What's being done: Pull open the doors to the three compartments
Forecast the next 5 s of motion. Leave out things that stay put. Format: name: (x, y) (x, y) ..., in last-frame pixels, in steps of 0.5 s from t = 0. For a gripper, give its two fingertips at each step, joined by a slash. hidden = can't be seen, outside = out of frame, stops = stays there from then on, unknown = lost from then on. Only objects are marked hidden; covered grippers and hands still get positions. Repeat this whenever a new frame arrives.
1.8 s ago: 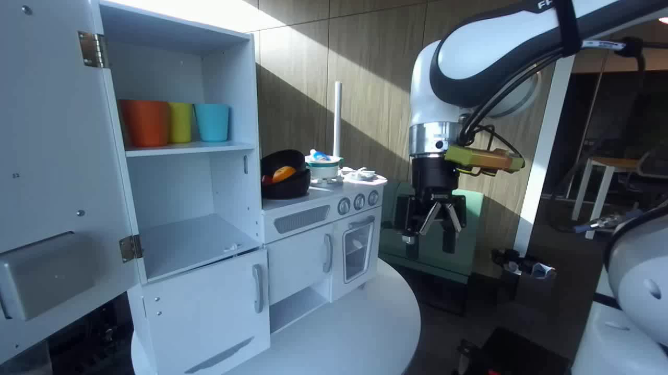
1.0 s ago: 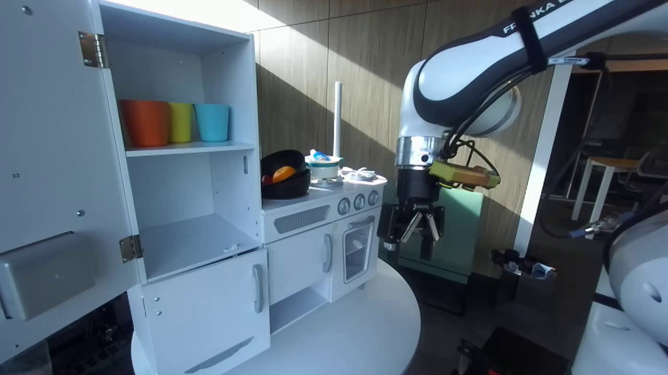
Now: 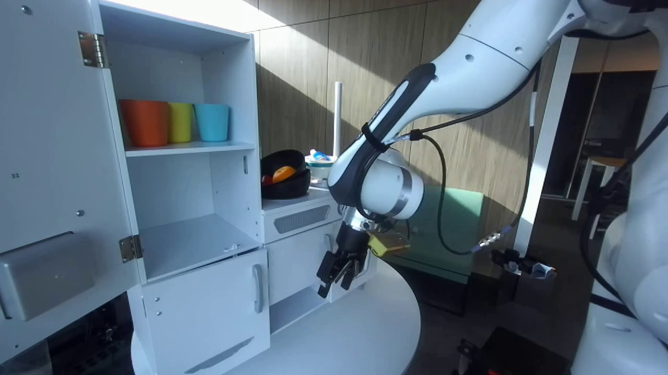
large white door with grey handle: (210, 316) (210, 316) (210, 316) (210, 316) (210, 316) (213, 322) (214, 332) (213, 340) (212, 348) (204, 356) (149, 365)
gripper: (344, 288)/(323, 296) (305, 278)/(284, 293) (265, 273)/(240, 291) (264, 276)/(239, 294) (257, 278)/(232, 295) (264, 295)/(239, 311) (310, 314)/(287, 334) (341, 269)/(315, 285) (330, 256)/(301, 267) (296, 291)/(263, 306) (273, 321)/(237, 342)

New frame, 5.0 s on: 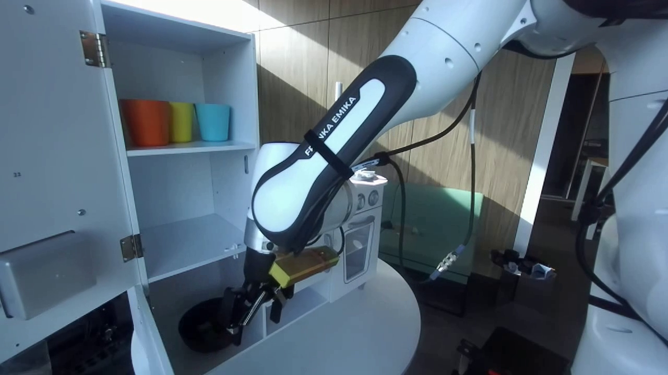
large white door with grey handle: (149, 365) (122, 365) (95, 366) stops
gripper: (273, 321)/(237, 342) (302, 291)/(272, 303) (325, 270)/(303, 277) (345, 265)/(325, 277) (345, 260)/(326, 274) (341, 249)/(323, 264) (336, 253)/(317, 268) (333, 250)/(322, 262) (332, 248)/(320, 259) (334, 251)/(329, 256) (341, 258)/(335, 263)

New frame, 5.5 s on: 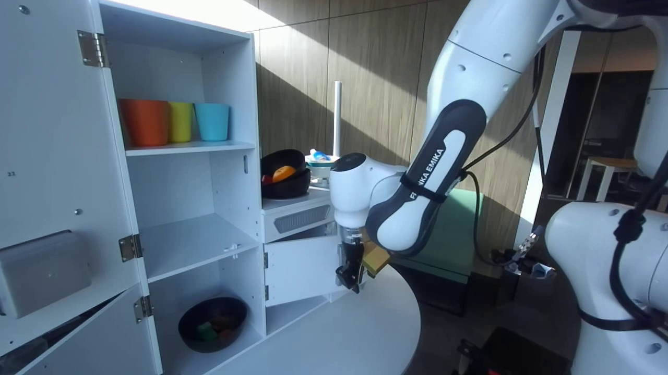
small white door with grey handle: (307, 270) (307, 270) (307, 270) (307, 270) (308, 271) (311, 274) (305, 286) (281, 306) (250, 315) (235, 314) (233, 314)
gripper: (371, 275)/(356, 289) (394, 246)/(368, 260) (379, 218)/(350, 216) (354, 223)/(326, 215) (346, 234)/(318, 228) (341, 246)/(314, 244) (330, 267)/(304, 261) (324, 288)/(298, 284) (328, 278)/(304, 273) (342, 278)/(321, 269) (343, 278)/(322, 271)

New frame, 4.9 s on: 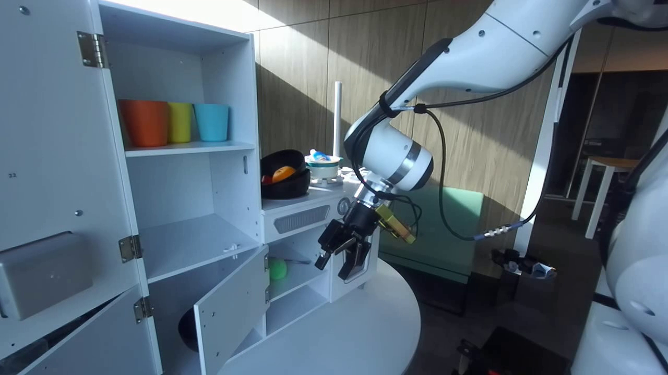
gripper: (342, 279)/(321, 270) (350, 253)/(332, 259) (381, 252)/(374, 274) (388, 235)/(392, 262) (382, 214)/(393, 242) (377, 190)/(378, 219) (374, 207)/(367, 234) (376, 225)/(368, 251) (359, 222)/(350, 248) (360, 230)/(352, 256) (364, 227)/(356, 252)

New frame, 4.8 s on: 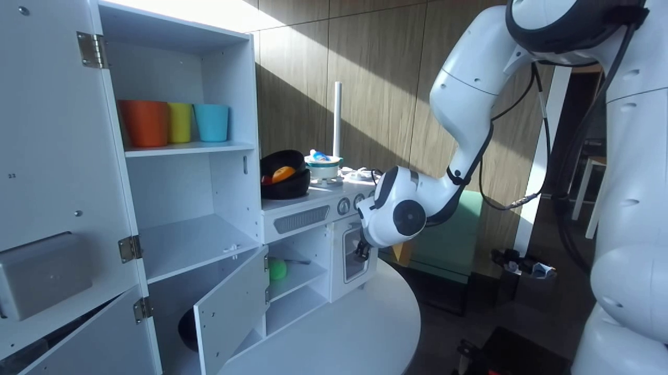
gripper: (364, 227)/(356, 253) (360, 226)/(351, 252) (355, 219)/(347, 243) (352, 221)/(345, 246) (356, 222)/(351, 247) (369, 221)/(367, 245) (376, 224)/(377, 248) (370, 225)/(373, 249) (367, 216)/(372, 240) (359, 215)/(366, 239) (352, 219)/(357, 243)

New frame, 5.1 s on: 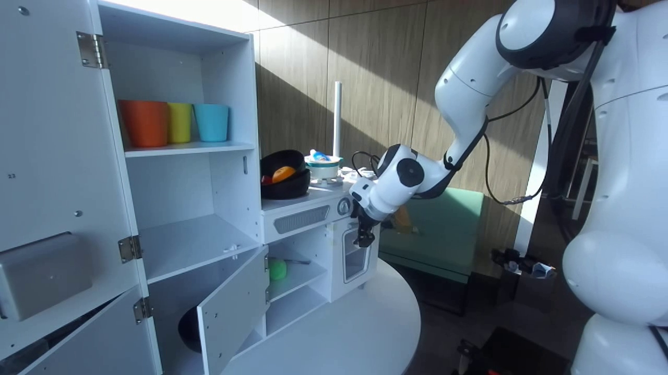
gripper: (352, 219)/(356, 243) (356, 223)/(360, 248) (362, 225)/(369, 249) (379, 212)/(388, 236) (394, 194)/(395, 219) (399, 210)/(388, 233) (379, 224)/(357, 243) (368, 219)/(342, 233) (369, 225)/(343, 237) (368, 224)/(342, 233) (376, 222)/(351, 232)

